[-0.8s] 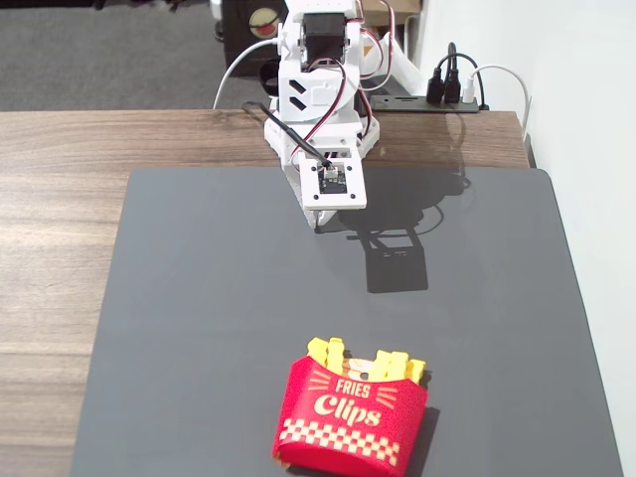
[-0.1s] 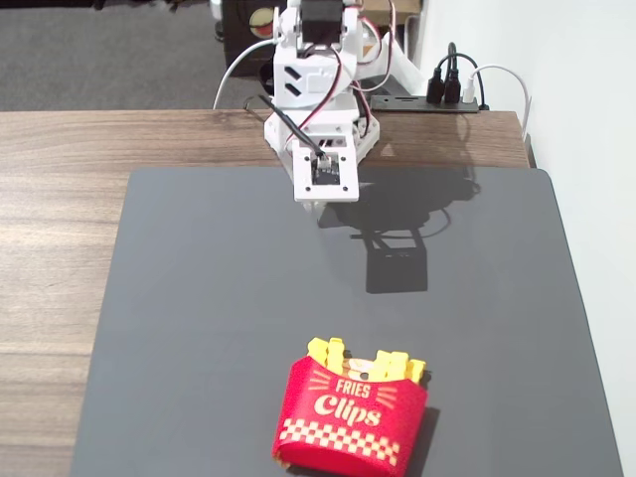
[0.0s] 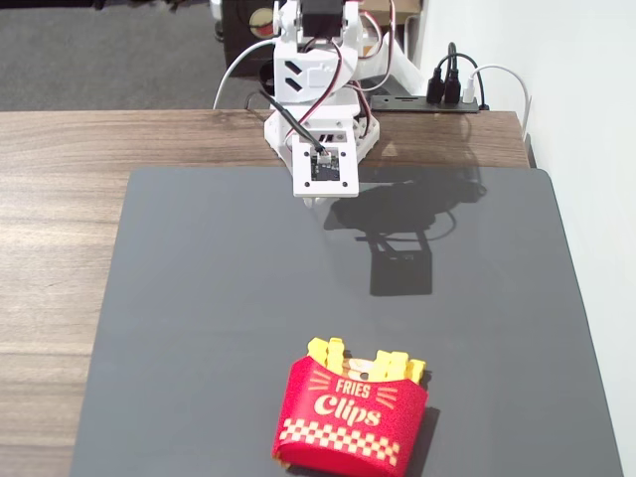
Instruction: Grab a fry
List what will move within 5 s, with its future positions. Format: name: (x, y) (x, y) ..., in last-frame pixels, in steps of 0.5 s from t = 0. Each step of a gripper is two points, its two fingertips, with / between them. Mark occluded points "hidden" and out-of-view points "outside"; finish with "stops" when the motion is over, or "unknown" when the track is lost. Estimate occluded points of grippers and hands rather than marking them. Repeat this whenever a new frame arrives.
yellow fry clip: (376, 397) (376, 397) (376, 397) (376, 397) (376, 397) (376, 397) (376, 394) (379, 369) (368, 317) (335, 268) (308, 227)
gripper: (312, 204)/(312, 204) (328, 217)/(357, 219) (365, 275)/(398, 280) (384, 332)/(419, 336) (390, 360)/(424, 365) (391, 368)/(411, 371) (394, 368)/(403, 370) (386, 325)/(395, 326) (384, 261)/(392, 261) (350, 196)/(358, 197) (302, 184)/(311, 185)

